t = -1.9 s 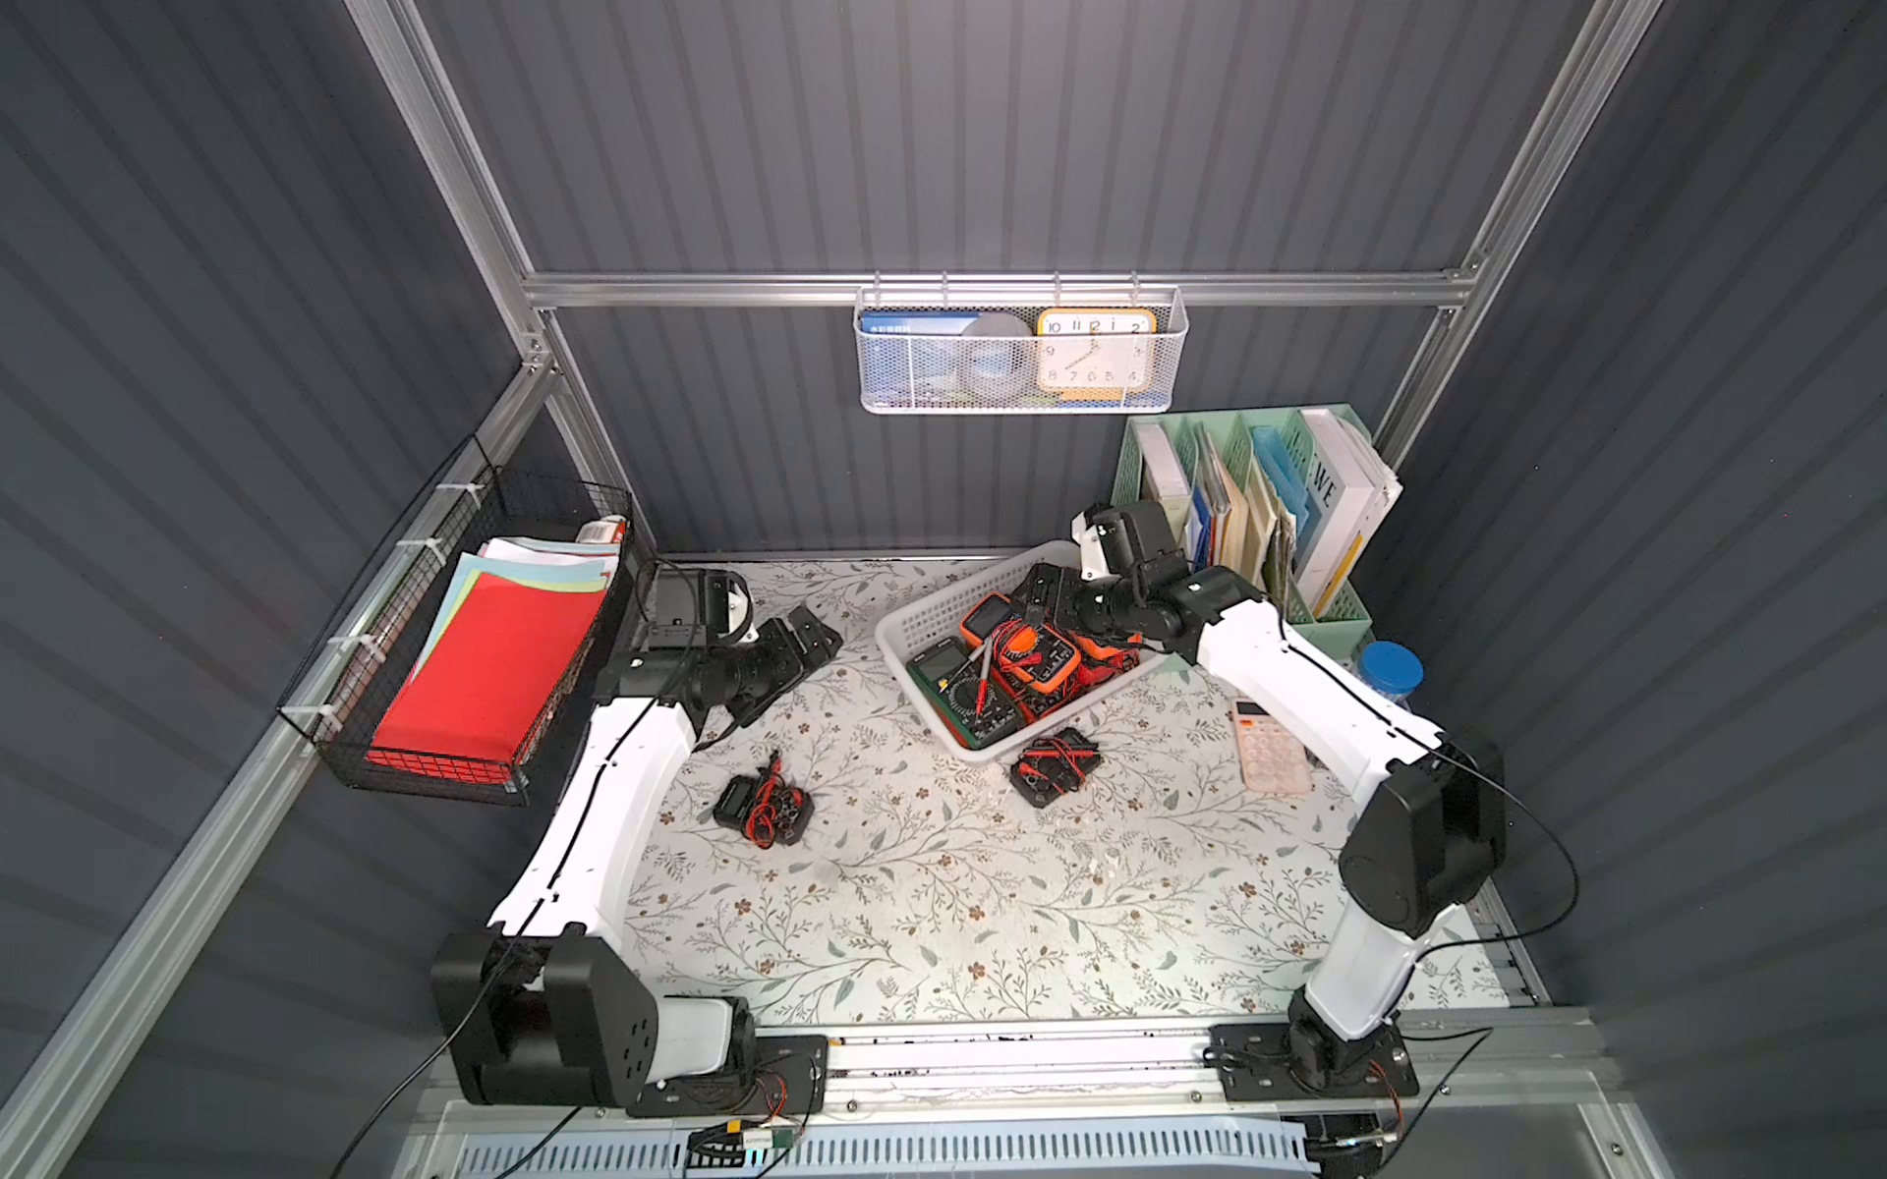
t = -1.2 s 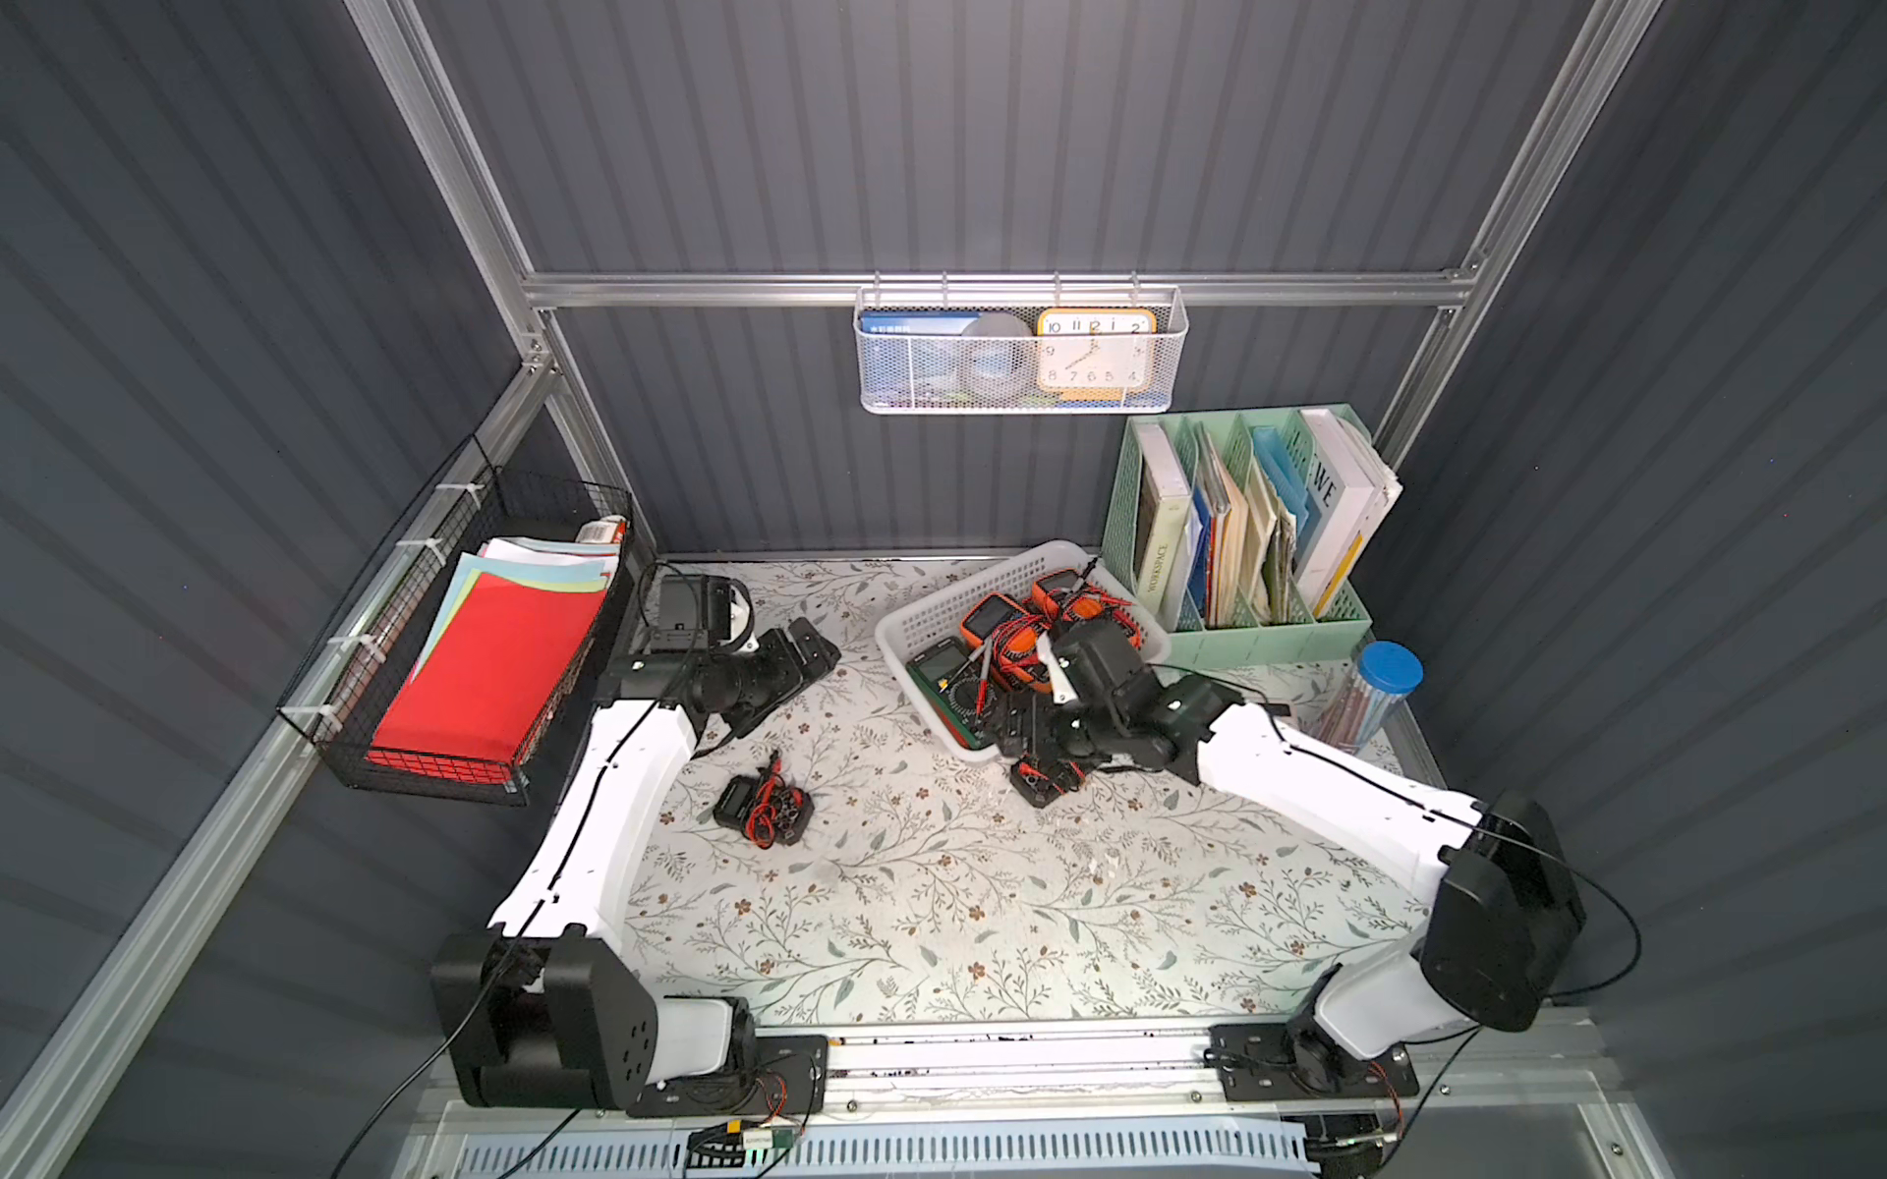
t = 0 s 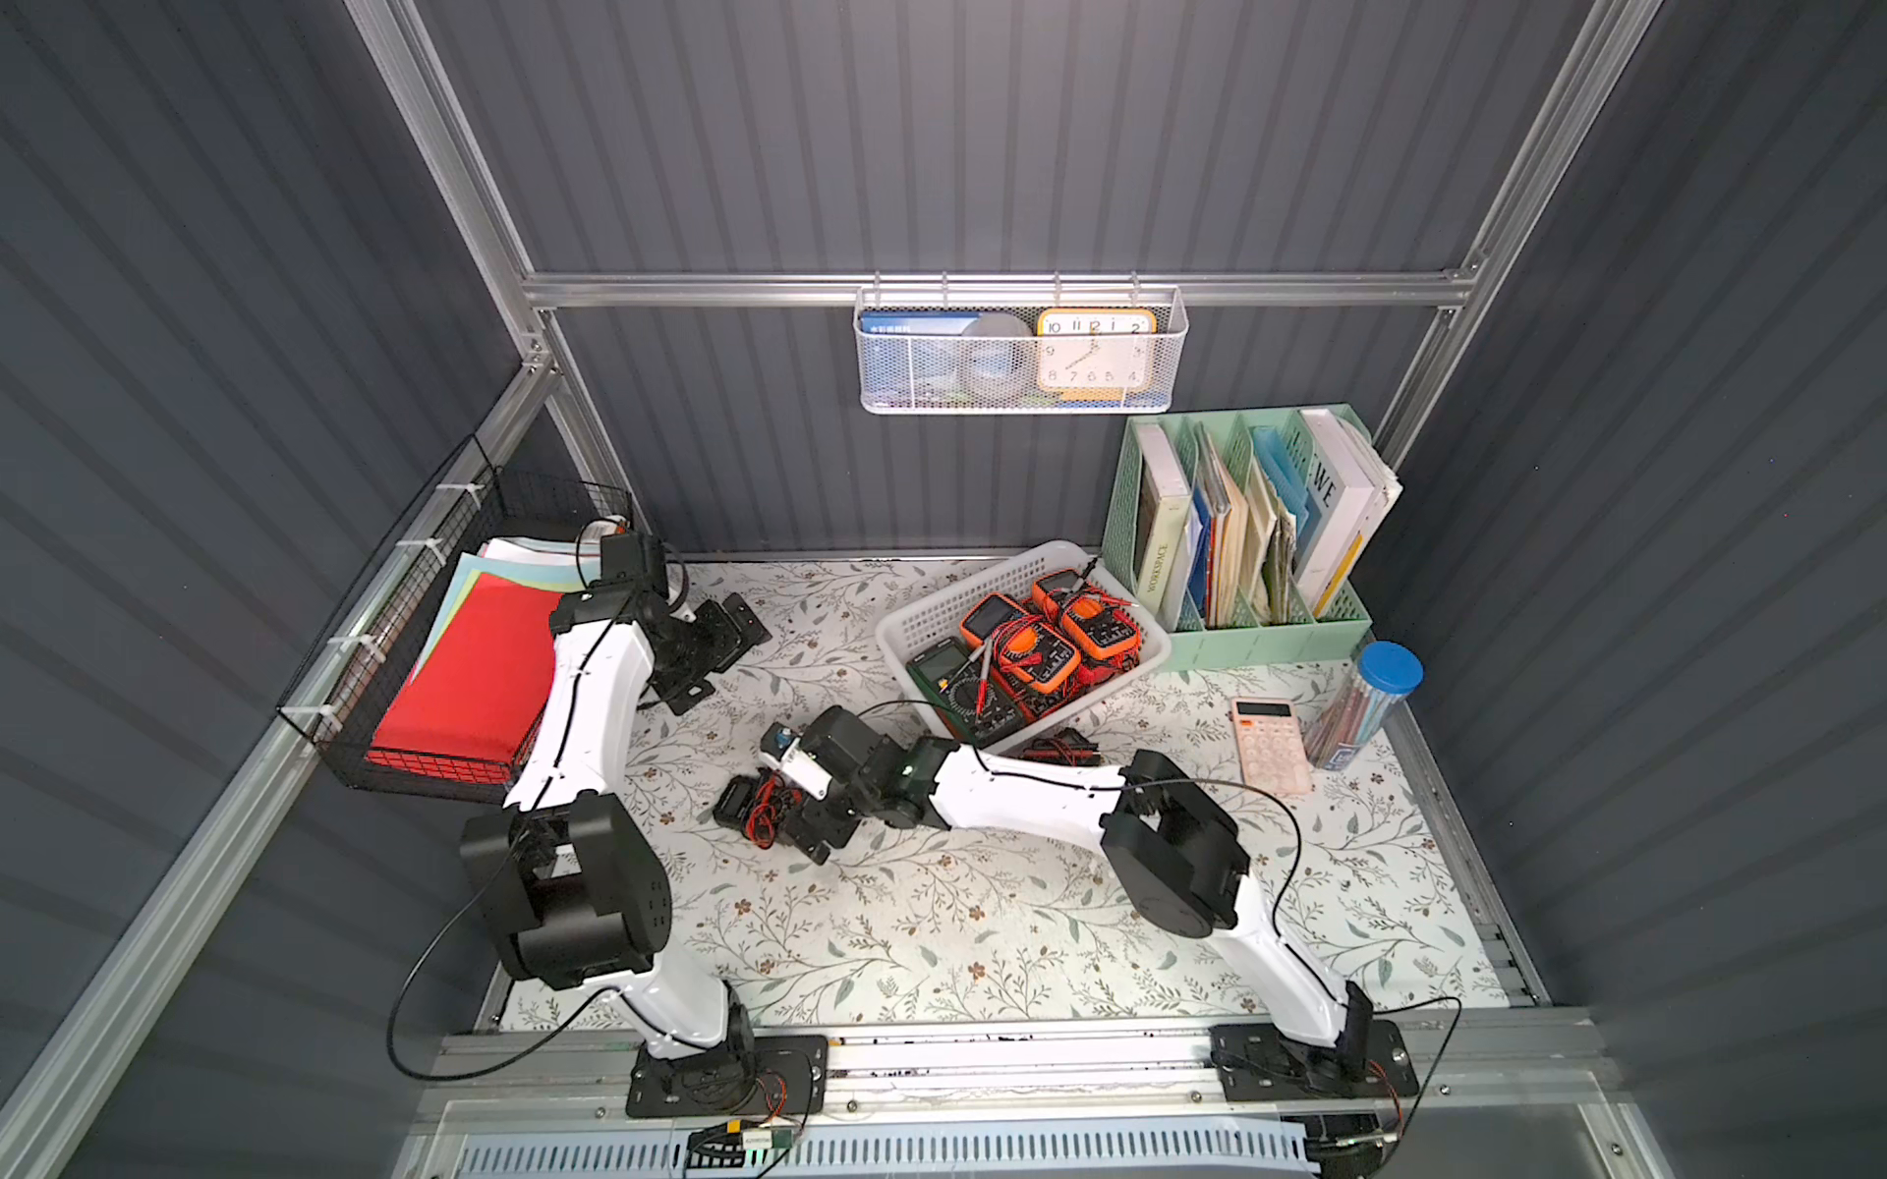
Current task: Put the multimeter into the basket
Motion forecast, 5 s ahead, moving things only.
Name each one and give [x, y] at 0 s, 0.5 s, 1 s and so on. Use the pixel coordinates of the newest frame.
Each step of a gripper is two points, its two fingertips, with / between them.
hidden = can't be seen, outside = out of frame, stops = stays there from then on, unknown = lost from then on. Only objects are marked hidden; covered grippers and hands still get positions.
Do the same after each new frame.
black multimeter with red leads: [764, 805] [764, 805] [764, 805] [778, 781] [841, 746] [916, 709] [963, 687] stops
robot's left gripper: [708, 682]/[761, 634] [708, 681]/[761, 632] [709, 681]/[762, 631] [712, 678]/[764, 629] [713, 675]/[765, 627] [728, 668]/[779, 620] [777, 678]/[831, 636] [784, 674]/[838, 632] [818, 706]/[872, 667] [835, 707]/[890, 670] [839, 707]/[894, 671]
robot's right gripper: [782, 840]/[823, 780] [772, 849]/[806, 796] [769, 844]/[795, 803] [795, 830]/[823, 786] [847, 762]/[880, 722] [943, 696]/[983, 671] [946, 716]/[994, 689] [945, 695]/[1007, 666] [1047, 692]/[1120, 707] [1046, 735]/[1110, 768] [1031, 758]/[1092, 792]

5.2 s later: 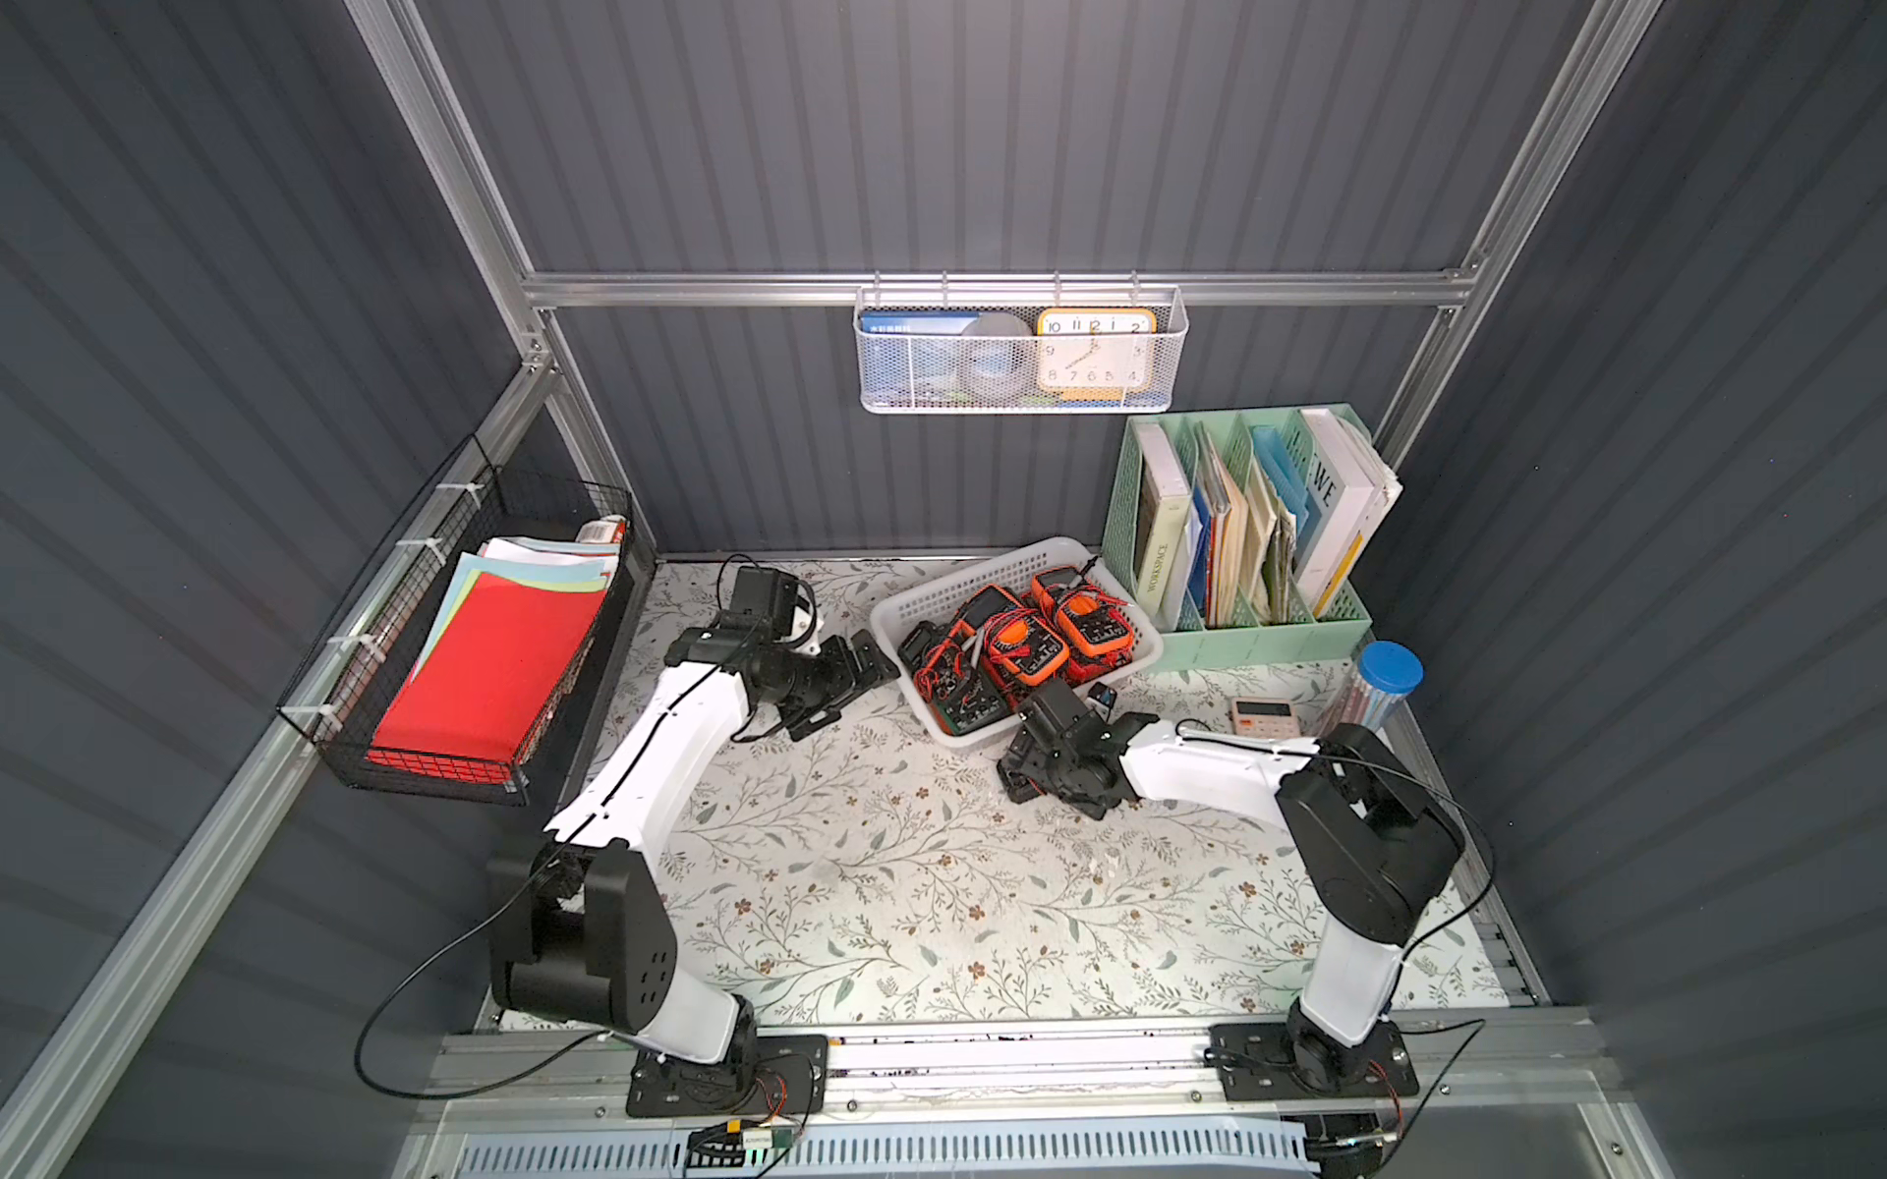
black multimeter with red leads: [1050, 769] [1050, 772] [1050, 773] [1050, 775] [1049, 775] [1073, 788] [1112, 808] [1118, 805] [1127, 783] [1090, 682] [1038, 632]
robot's right gripper: [1018, 754]/[1076, 789] [1061, 773]/[1119, 812] [1073, 751]/[1130, 794] [1042, 750]/[1090, 801] [1031, 749]/[1071, 806] [1053, 780]/[1099, 835] [1081, 782]/[1135, 829] [1083, 798]/[1134, 829] [1098, 782]/[1149, 804] [1062, 662]/[1114, 674] [1002, 624]/[1052, 622]

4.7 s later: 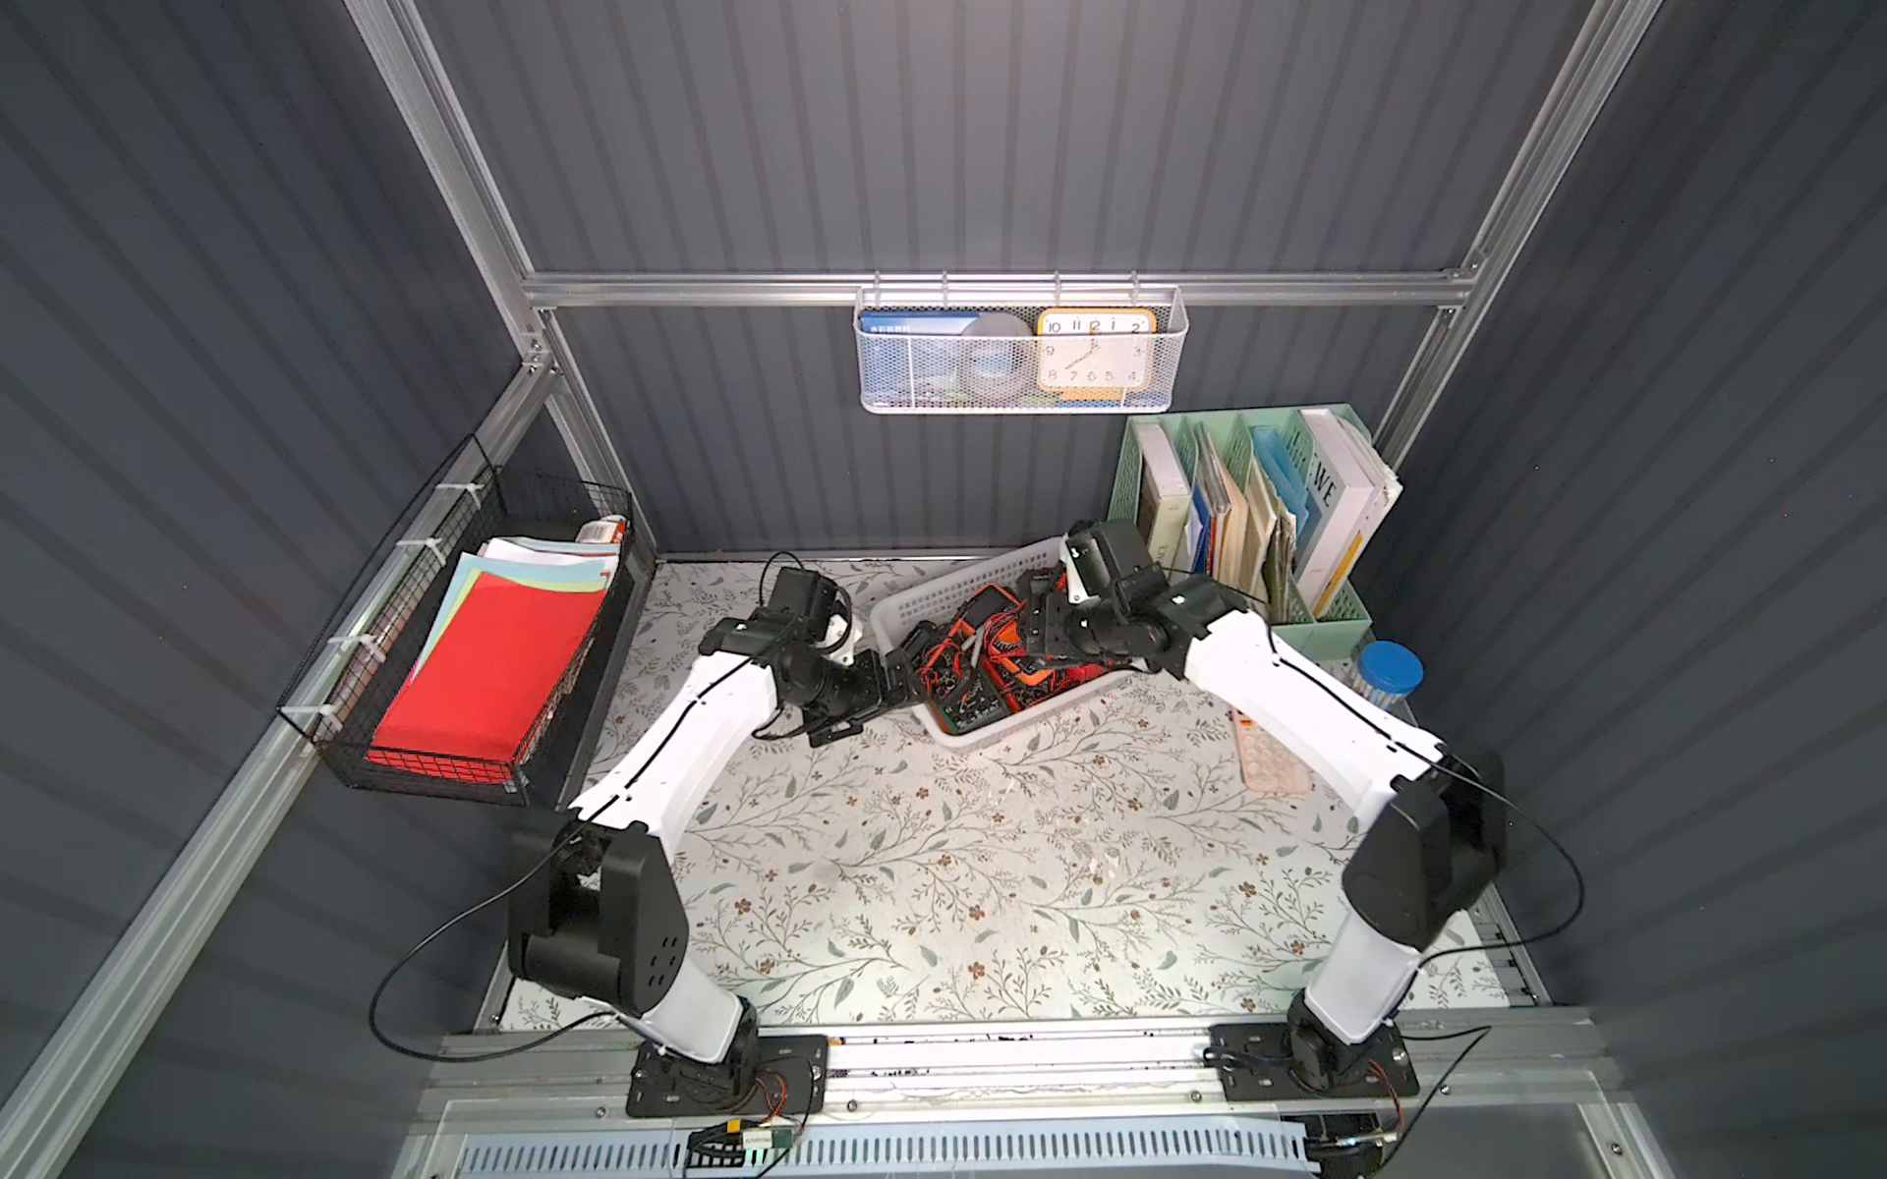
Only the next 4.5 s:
black multimeter with red leads: [1056, 631] [1023, 634] stops
robot's left gripper: [863, 720]/[923, 693] [851, 721]/[913, 694] [851, 721]/[913, 693] [852, 721]/[913, 693] [852, 711]/[914, 683] [824, 678]/[892, 660] [755, 706]/[831, 700] [743, 731]/[816, 732] [750, 750]/[818, 754] [723, 731]/[790, 728]
robot's right gripper: [1021, 629]/[1072, 633] [993, 632]/[1042, 625] [981, 641]/[1028, 632] [971, 639]/[1035, 628] [973, 602]/[1040, 594] [1049, 590]/[1121, 588] [1218, 642]/[1301, 660] [1243, 697]/[1320, 717] [1228, 705]/[1300, 722] [1223, 698]/[1292, 712]

